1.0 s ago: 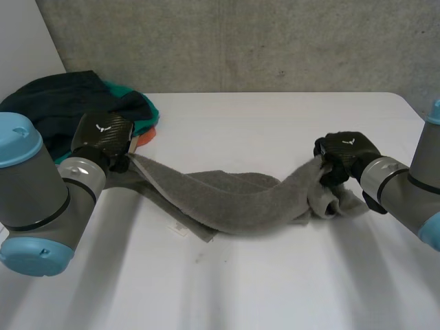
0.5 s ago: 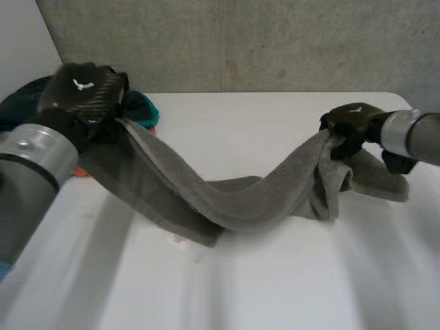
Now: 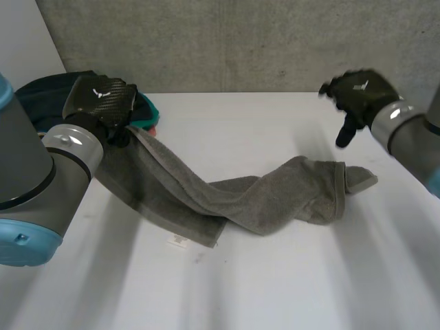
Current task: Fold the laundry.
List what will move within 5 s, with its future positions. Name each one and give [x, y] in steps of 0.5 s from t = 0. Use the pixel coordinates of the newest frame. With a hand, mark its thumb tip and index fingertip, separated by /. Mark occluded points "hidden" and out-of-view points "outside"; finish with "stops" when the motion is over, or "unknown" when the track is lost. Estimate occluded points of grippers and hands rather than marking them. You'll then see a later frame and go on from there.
gray towel: [217, 192] [213, 182] [239, 207] [223, 31] [234, 152] [248, 188] [241, 99] [246, 143] [252, 160] [247, 160] [249, 167]
left robot hand: [124, 135]/[129, 124] [119, 129]/[123, 118] [117, 184]/[123, 175] outside [119, 214]/[127, 205] [129, 170]/[136, 160] [109, 58]/[115, 52] [136, 147]/[142, 136] [132, 161]/[137, 151] [125, 174]/[130, 164] [128, 172]/[134, 163]
right robot hand: [340, 144]/[320, 92] [308, 200]/[302, 186] [357, 212]/[343, 197] outside [362, 201]/[346, 185] [366, 177]/[354, 160] [385, 86]/[374, 69] [352, 181]/[335, 153] [347, 214]/[325, 172] [341, 206]/[328, 177] [346, 194]/[336, 171]

